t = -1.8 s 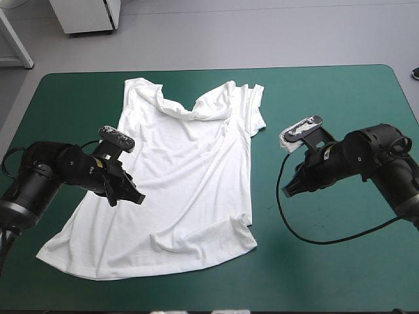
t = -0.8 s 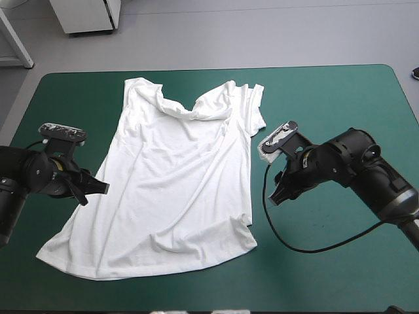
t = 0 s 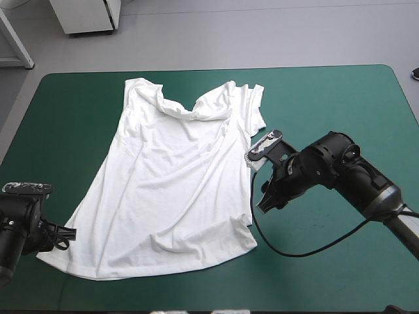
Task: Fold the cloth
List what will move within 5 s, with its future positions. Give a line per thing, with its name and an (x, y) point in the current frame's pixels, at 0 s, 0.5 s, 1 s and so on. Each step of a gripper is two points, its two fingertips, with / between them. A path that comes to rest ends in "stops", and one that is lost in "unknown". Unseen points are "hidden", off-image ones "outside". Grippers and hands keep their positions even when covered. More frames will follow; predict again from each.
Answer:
white T-shirt: (169, 186) (169, 186) (169, 186) (169, 186) (169, 186) (169, 186) (170, 186) (170, 185) (170, 185) (171, 182) (187, 162)
left gripper: (52, 249)/(47, 232) (52, 245)/(46, 232) (52, 244)/(45, 233) (52, 243)/(43, 234) (54, 242)/(46, 234) (58, 241)/(54, 235) (63, 240)/(61, 235) (73, 233)/(71, 230) (74, 232)/(73, 228) (78, 226)/(77, 222) outside
right gripper: (271, 203)/(264, 188) (266, 206)/(259, 191) (266, 207)/(258, 192) (265, 208)/(257, 193) (266, 213)/(258, 198) (270, 222)/(261, 207) (273, 231)/(265, 216) (254, 251)/(244, 237) (246, 247)/(243, 242) (244, 232)/(241, 227) outside

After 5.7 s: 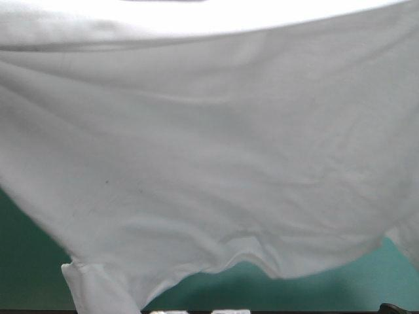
white T-shirt: (209, 134) (209, 106) (209, 79) (211, 32) (200, 61) (208, 106) (216, 144) (222, 165) (225, 176) (226, 180) (226, 180)
left gripper: outside outside outside outside (93, 44)/(92, 41) (103, 121)/(102, 118) (106, 191)/(106, 187) (103, 232)/(102, 227) (106, 256)/(103, 248) (107, 230)/(104, 215) (116, 172)/(116, 156)
right gripper: outside outside outside outside (321, 42)/(321, 38) (319, 125)/(319, 121) (322, 201)/(322, 197) (331, 245)/(330, 238) (338, 264)/(333, 250) (342, 233)/(336, 214) (326, 174)/(322, 156)

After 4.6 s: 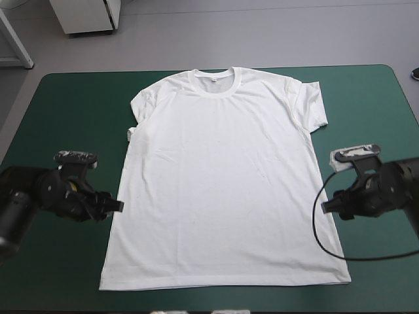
white T-shirt: (226, 180) (226, 180) (226, 180) (226, 180) (226, 180) (226, 180) (226, 180) (217, 170) (207, 126) (209, 85) (219, 79)
left gripper: (107, 215)/(105, 198) (120, 156)/(120, 141) (125, 157)/(125, 146) (131, 158)/(130, 150) (134, 159)/(133, 154) (134, 159)/(133, 155) (135, 158)/(135, 155) (109, 122)/(108, 119) (68, 71)/(66, 66) (83, 26)/(81, 21) (106, 54)/(104, 50)
right gripper: (342, 216)/(336, 196) (320, 158)/(316, 141) (315, 150)/(312, 134) (310, 141)/(307, 127) (306, 142)/(304, 130) (305, 152)/(304, 144) (306, 152)/(304, 148) (313, 112)/(313, 108) (334, 59)/(335, 53) (330, 21)/(331, 16) (322, 48)/(323, 43)

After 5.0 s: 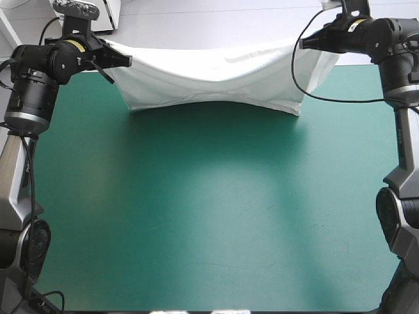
white T-shirt: (219, 75) (219, 123) (219, 162) (220, 182) (220, 187) stops
left gripper: (105, 47)/(103, 43) (110, 136)/(109, 133) (107, 200)/(107, 196) (104, 227)/(103, 220) (102, 199)/(100, 185) (96, 146)/(93, 133) (93, 150)/(90, 138) (89, 153)/(87, 142) (86, 156)/(83, 145) (85, 161)/(82, 149) (83, 166)/(81, 154)
right gripper: (322, 41)/(323, 36) (322, 133)/(321, 129) (326, 202)/(325, 198) (330, 225)/(326, 217) (333, 203)/(327, 188) (334, 171)/(327, 158) (325, 174)/(321, 166) (314, 171)/(311, 166) (303, 162)/(301, 157) (302, 160)/(297, 152) (302, 158)/(294, 147)

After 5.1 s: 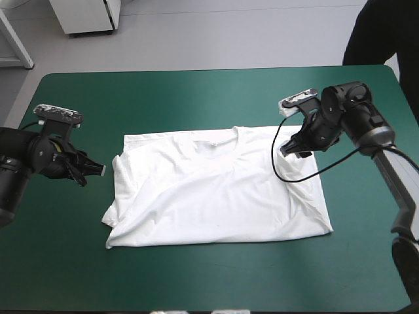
white T-shirt: (219, 187) (219, 187) (219, 187) (219, 187) (219, 187) (219, 187) (219, 187) (219, 183) (215, 163) (214, 159) (213, 158)
left gripper: (83, 167)/(81, 155) (94, 201)/(92, 186) (101, 225)/(101, 208) (105, 237)/(107, 221) (110, 248)/(112, 233) (115, 245)/(115, 241) (114, 244)/(114, 240) (110, 230)/(110, 226) (106, 185)/(106, 180) (123, 160)/(121, 155) (124, 151)/(118, 139)
right gripper: (302, 157)/(293, 146) (325, 199)/(316, 182) (336, 223)/(327, 204) (330, 225)/(322, 208) (325, 226)/(317, 211) (320, 230)/(315, 220) (321, 233)/(319, 229) (328, 221)/(326, 217) (323, 168)/(321, 163) (298, 141)/(295, 135) (309, 130)/(302, 119)

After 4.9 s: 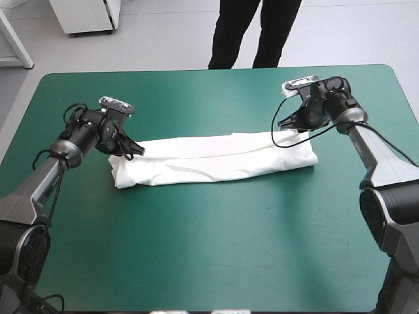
white T-shirt: (213, 158) (213, 158) (213, 158) (213, 158) (213, 158) (213, 158) (212, 158) (211, 156) (210, 153) (207, 150) (198, 151)
left gripper: (122, 154)/(117, 143) (136, 130)/(129, 120) (192, 153)/(189, 148) (212, 163)/(210, 159) (215, 166)/(212, 162) (215, 166)/(212, 162) (215, 166)/(212, 162) (215, 166)/(212, 162) (208, 162)/(205, 159) (182, 145)/(179, 142) (124, 105)/(121, 101)
right gripper: (302, 132)/(296, 121) (344, 123)/(339, 105) (347, 157)/(345, 138) (316, 150)/(315, 134) (310, 146)/(311, 130) (300, 152)/(301, 134) (293, 150)/(294, 138) (290, 145)/(290, 138) (289, 132)/(290, 127) (282, 118)/(282, 113) (256, 114)/(257, 109)

